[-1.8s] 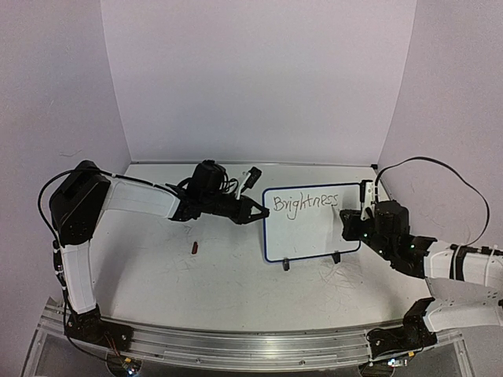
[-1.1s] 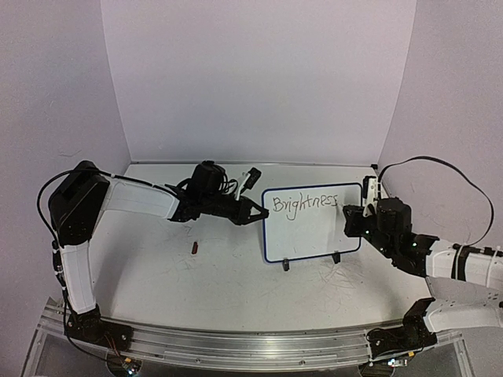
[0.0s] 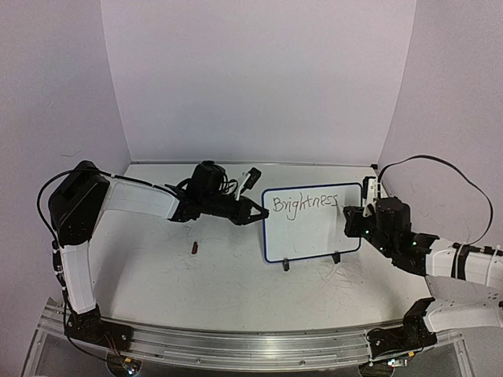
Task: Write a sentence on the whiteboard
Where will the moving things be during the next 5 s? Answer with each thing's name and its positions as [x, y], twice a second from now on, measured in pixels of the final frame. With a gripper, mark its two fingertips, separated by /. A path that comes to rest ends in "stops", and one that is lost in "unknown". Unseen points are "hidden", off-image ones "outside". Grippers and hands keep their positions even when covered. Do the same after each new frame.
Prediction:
white marker pen: [346, 210] [346, 210] [345, 210] [344, 207] [358, 204] [363, 201] [356, 204] [352, 207] [342, 212] [319, 226] [316, 226]
right gripper: [343, 210]/[346, 207] [343, 210]/[346, 207] [343, 210]/[345, 207] [342, 207]/[344, 204] [356, 205]/[358, 202] [360, 202]/[363, 199] [353, 205]/[356, 202] [349, 207]/[351, 204] [339, 213]/[341, 210] [317, 226]/[318, 223] [313, 227]/[315, 224]

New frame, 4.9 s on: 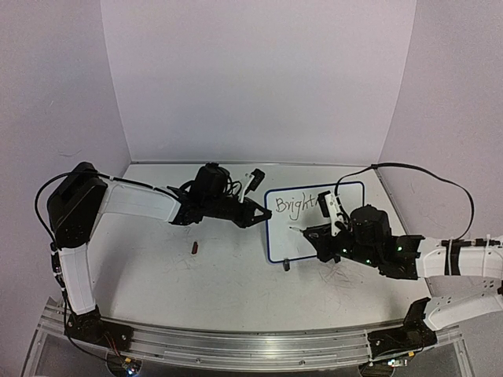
white marker pen: [306, 232] [343, 209] [359, 198] [358, 197] [359, 199] [360, 200] [359, 202] [358, 204] [358, 207] [359, 206] [361, 202]
right gripper: [303, 233]/[305, 230] [341, 209]/[343, 206] [357, 198]/[359, 194] [356, 197]/[358, 194] [356, 199]/[359, 195] [357, 200]/[360, 197] [357, 202]/[359, 198] [356, 204]/[358, 200] [355, 208]/[357, 205] [356, 207]/[359, 204] [359, 203]/[361, 200]

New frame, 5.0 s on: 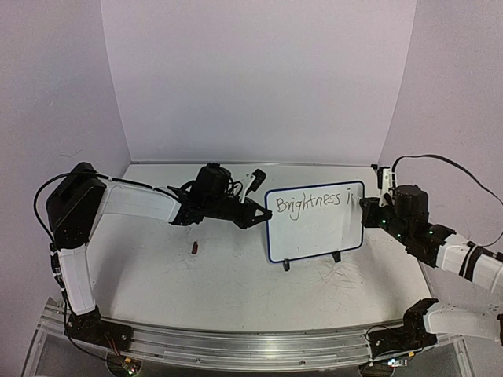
white marker pen: [362, 202] [362, 202] [362, 203] [361, 207] [361, 203] [361, 201] [363, 202] [356, 210] [334, 224] [313, 235] [292, 237]
right gripper: [359, 203]/[362, 200] [359, 203]/[362, 200] [359, 203]/[362, 200] [358, 207]/[361, 204] [358, 204]/[361, 201] [359, 202]/[361, 198] [361, 202]/[363, 199] [353, 211]/[356, 207] [331, 225]/[334, 221] [309, 236]/[312, 232] [288, 238]/[291, 235]

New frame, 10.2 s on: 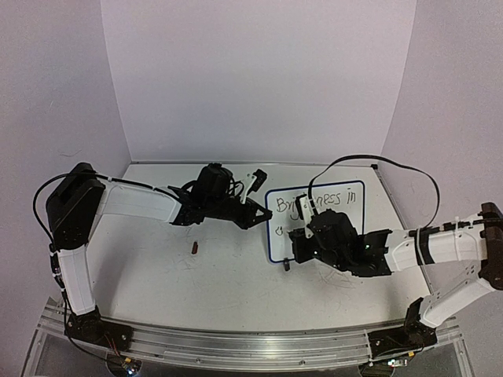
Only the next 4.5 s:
white marker pen: [292, 234] [293, 245] [293, 245] [299, 234] [299, 233] [297, 233] [297, 235] [299, 236] [299, 233] [299, 231]
right gripper: [288, 235]/[291, 232] [290, 246]/[292, 242] [290, 246]/[292, 242] [296, 236]/[298, 232] [296, 234]/[298, 231] [294, 234]/[296, 231] [294, 236]/[296, 233] [296, 237]/[298, 234] [296, 234]/[298, 231] [296, 232]/[298, 229]

